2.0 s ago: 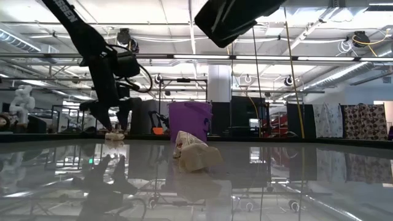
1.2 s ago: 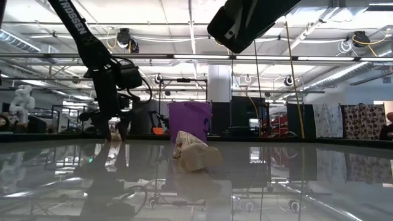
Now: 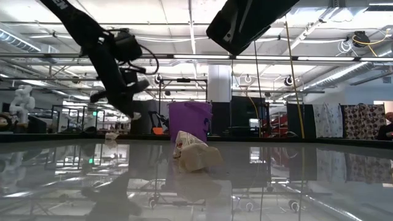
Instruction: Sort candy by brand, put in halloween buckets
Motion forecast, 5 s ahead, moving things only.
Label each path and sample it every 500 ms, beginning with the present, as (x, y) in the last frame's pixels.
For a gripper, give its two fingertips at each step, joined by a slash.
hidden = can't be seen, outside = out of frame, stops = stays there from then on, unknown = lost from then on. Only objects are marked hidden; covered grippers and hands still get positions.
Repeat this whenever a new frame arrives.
small pale candy packet: (134, 116) (159, 95) (177, 90) (189, 88) hidden hidden hidden hidden hidden hidden hidden
beige Whoppers candy packet: (195, 153) (195, 153) (195, 153) (195, 153) (195, 153) (195, 153) (195, 153) (195, 153) (195, 153) (194, 153) (186, 152)
robot's left gripper: (131, 118)/(132, 118) (153, 97)/(153, 97) (178, 79)/(178, 79) (185, 91)/(186, 90) (177, 94)/(182, 92) (166, 83)/(173, 79) (151, 57)/(155, 51) (125, 55)/(128, 47) (115, 57)/(118, 47) stops
robot's right gripper: (243, 37)/(235, 45) (237, 39)/(231, 47) (231, 45)/(227, 52) (225, 47)/(222, 54) (205, 47)/(204, 53) (197, 44)/(197, 51) (158, 1)/(157, 10) (160, 17)/(151, 29) (201, 49)/(163, 63) (200, 126)/(158, 116) (196, 139)/(169, 133)

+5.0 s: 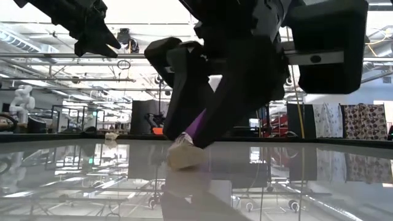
beige Whoppers candy packet: (186, 152) (156, 129) (147, 149) (147, 149) (147, 149) (147, 149) (149, 149) (153, 148) (170, 95) (176, 62) (186, 79)
robot's left gripper: (118, 56)/(120, 48) (117, 56)/(120, 48) (117, 57)/(120, 49) (117, 56)/(119, 48) (117, 56)/(119, 48) (117, 56)/(118, 48) (117, 56)/(118, 48) (117, 56)/(118, 48) (119, 55)/(120, 48) (132, 59)/(136, 52) (133, 81)/(142, 76)
robot's right gripper: (196, 139)/(169, 133) (151, 98)/(151, 98) (153, 64)/(152, 65) (144, 82)/(130, 85) (146, 98)/(124, 101) (130, 118)/(115, 118) (158, 139)/(146, 139) (152, 139)/(151, 139) (174, 92)/(174, 92) (175, 51)/(175, 51) (186, 75)/(186, 75)

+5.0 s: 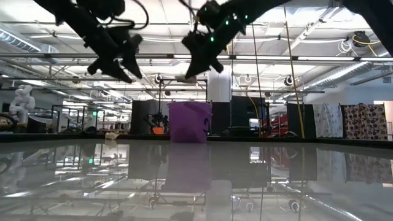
purple Halloween bucket: (190, 122) (190, 122) (190, 122) (190, 122) (190, 122) (190, 122) (190, 122) (184, 118) (178, 114) (179, 115) (182, 117)
robot's left gripper: (133, 81)/(142, 76) (110, 111)/(123, 108) (110, 117)/(122, 115) (120, 67)/(130, 63) (96, 59)/(107, 56) (102, 104)/(113, 105) (110, 112)/(115, 115) (112, 120)/(105, 125) (111, 128)/(103, 133) (115, 136)/(106, 140) (112, 136)/(111, 137)
robot's right gripper: (186, 75)/(186, 75) (192, 86)/(194, 86) (186, 82)/(190, 85) (157, 66)/(161, 70) (129, 86)/(134, 89) (159, 61)/(162, 65) (198, 47)/(200, 52) (198, 46)/(200, 52) (205, 47)/(206, 53) (204, 45)/(205, 51) (204, 42)/(204, 48)

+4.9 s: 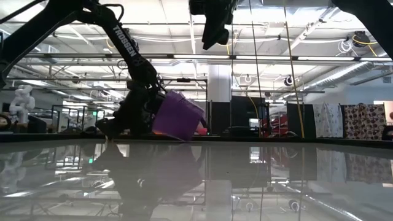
small beige candy packet: (109, 137) (127, 110) (144, 82) (172, 43) (213, 70) (223, 93) hidden hidden hidden hidden hidden
purple Halloween bucket: (179, 116) (198, 119) (217, 121) (226, 122) stops
robot's left gripper: (111, 137)/(109, 138) (119, 111)/(119, 111) (131, 92)/(131, 92) (169, 27)/(169, 27) (210, 61)/(210, 61) (225, 85)/(226, 84) (223, 84)/(227, 74) (215, 40)/(216, 28) (171, 2)/outside outside outside
robot's right gripper: (204, 42)/(205, 48) (203, 42)/(204, 48) (205, 47)/(206, 52) (217, 15)/(219, 20) (243, 20)/(245, 27) (258, 22)/(261, 29) (257, 20)/(259, 27) (253, 16)/(256, 24) outside/(256, 7) outside outside

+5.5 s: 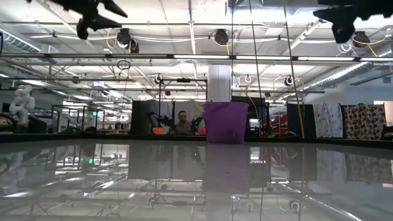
robot's left gripper: (123, 25)/(129, 16) (118, 49)/(122, 39) (107, 49)/(107, 37) (109, 65)/(109, 55) (110, 72)/(110, 68) stops
robot's right gripper: (315, 4)/(311, 14) (316, 30)/(314, 40) (307, 38)/(304, 49) (301, 61)/(298, 70) (300, 64)/(298, 72) stops

